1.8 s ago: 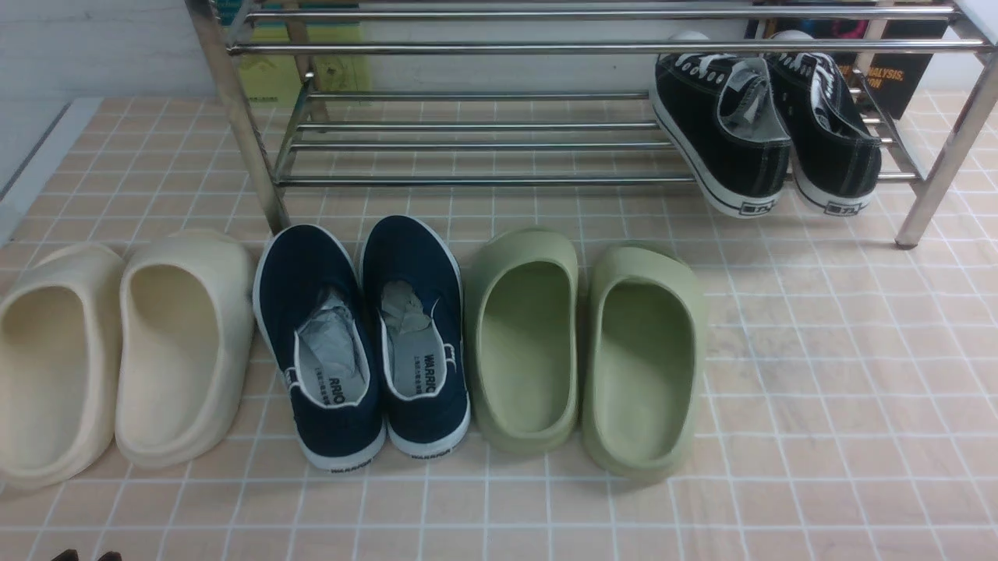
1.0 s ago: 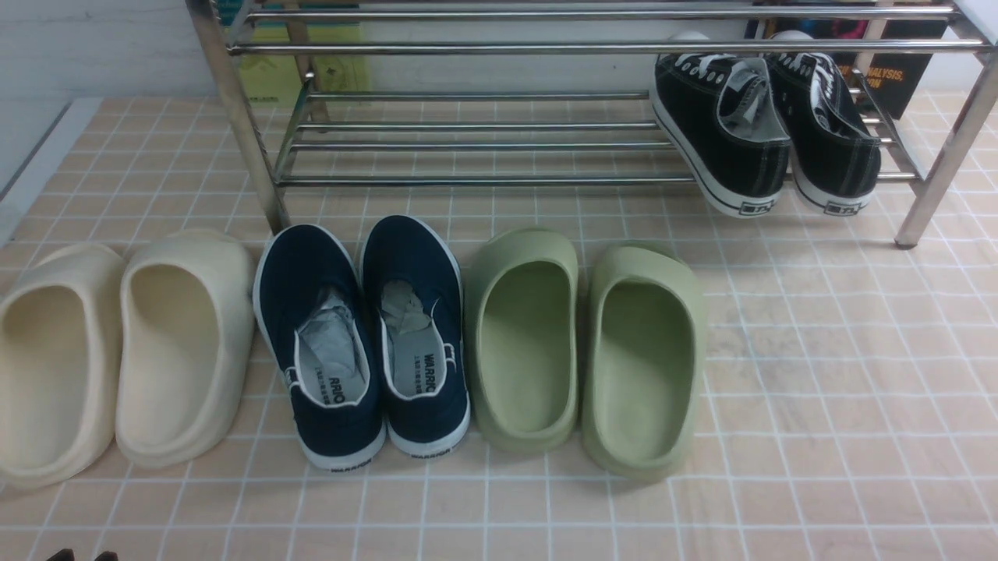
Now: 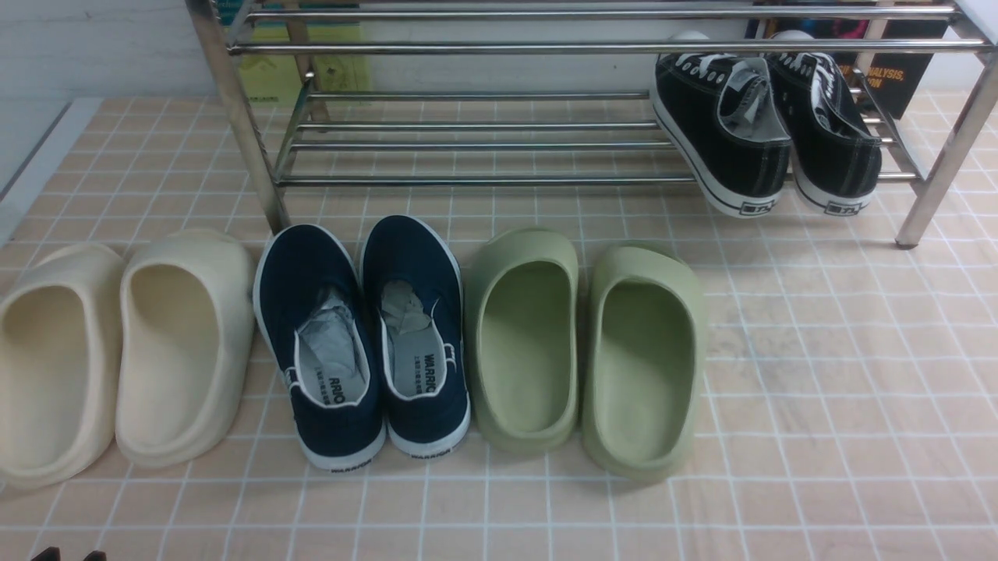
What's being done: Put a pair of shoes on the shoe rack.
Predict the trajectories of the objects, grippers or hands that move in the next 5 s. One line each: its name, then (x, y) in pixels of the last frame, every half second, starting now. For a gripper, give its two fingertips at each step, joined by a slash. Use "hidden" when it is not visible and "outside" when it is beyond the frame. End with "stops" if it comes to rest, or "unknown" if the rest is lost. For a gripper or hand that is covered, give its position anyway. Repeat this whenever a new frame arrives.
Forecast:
navy canvas shoe: (320, 346) (320, 346) (320, 346) (320, 346) (320, 346) (322, 326) (329, 276) (335, 226) (378, 132) (379, 109) (382, 128)
robot's left gripper: outside outside/(13, 457) outside (83, 315)/(84, 315) (247, 399)/(281, 394) (314, 402)/(344, 398) (290, 382)/(297, 382) (298, 252)/(305, 252) (377, 136)/(382, 136) (375, 121)/(381, 121) (368, 102)/(397, 97)

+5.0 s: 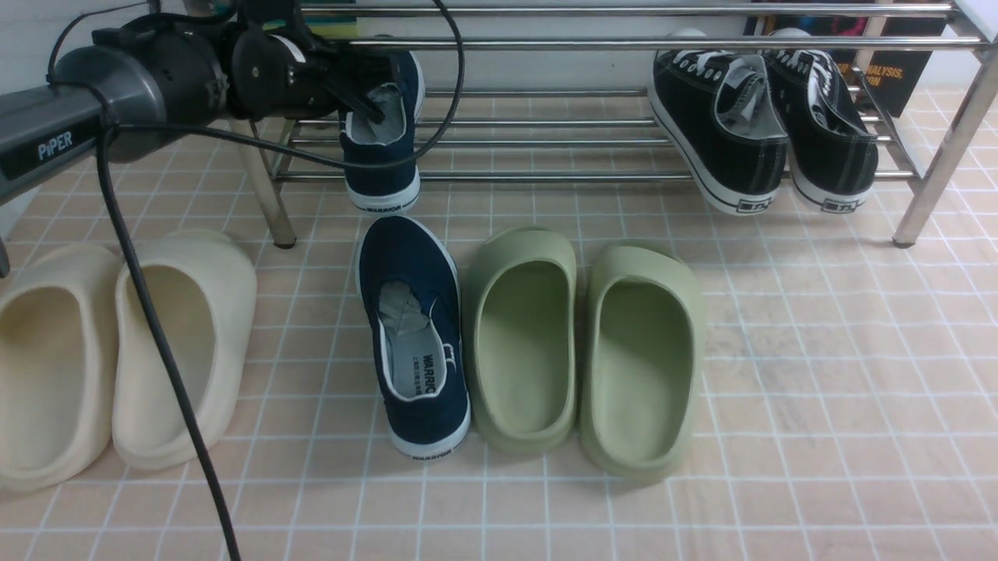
navy canvas shoe: (415, 335) (415, 335) (415, 335) (415, 335) (415, 335) (415, 335) (415, 335) (414, 336) (410, 340) (412, 340) (366, 324)
robot's left gripper: (368, 102)/(397, 97) (348, 135)/(368, 133) (395, 211)/(396, 211) (405, 191)/(405, 191) (388, 222)/(388, 222) (392, 317)/(397, 317) (402, 389)/(436, 395) (385, 381)/(420, 388) (390, 386)/(394, 387) (371, 387)/(406, 393) (365, 346)/(369, 347)

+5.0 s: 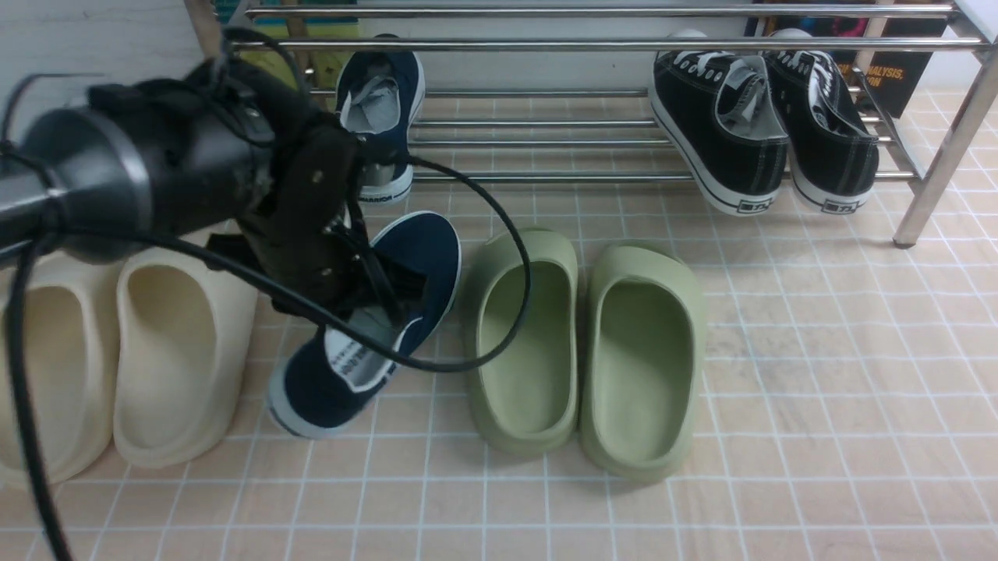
navy canvas shoe: (366, 324) (393, 265) (488, 187) (488, 147) (490, 119) (499, 134) (498, 132) (492, 132) (482, 134) stops
robot's left gripper: (365, 346)/(369, 347) (381, 284)/(386, 285) (485, 219)/(489, 219) (527, 153)/(531, 152) (504, 133)/(509, 132) (490, 134)/(523, 126) (494, 149)/(498, 149) (479, 135)/(482, 134) (458, 136)/(481, 132) (410, 129)/(431, 127) (500, 240)/(501, 240)

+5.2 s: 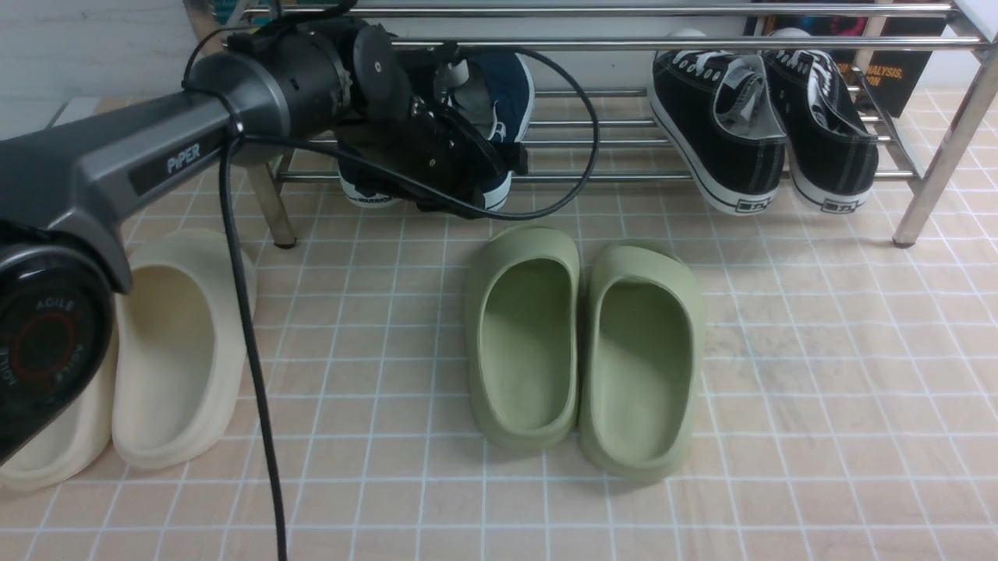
robot's left gripper: (508, 230)/(510, 230) (514, 200)/(516, 200) (457, 72)/(460, 72) (162, 77)/(167, 78) (22, 411)/(29, 414) (34, 447)/(41, 450) (17, 447)/(27, 452) (40, 510)/(50, 515) outside outside outside

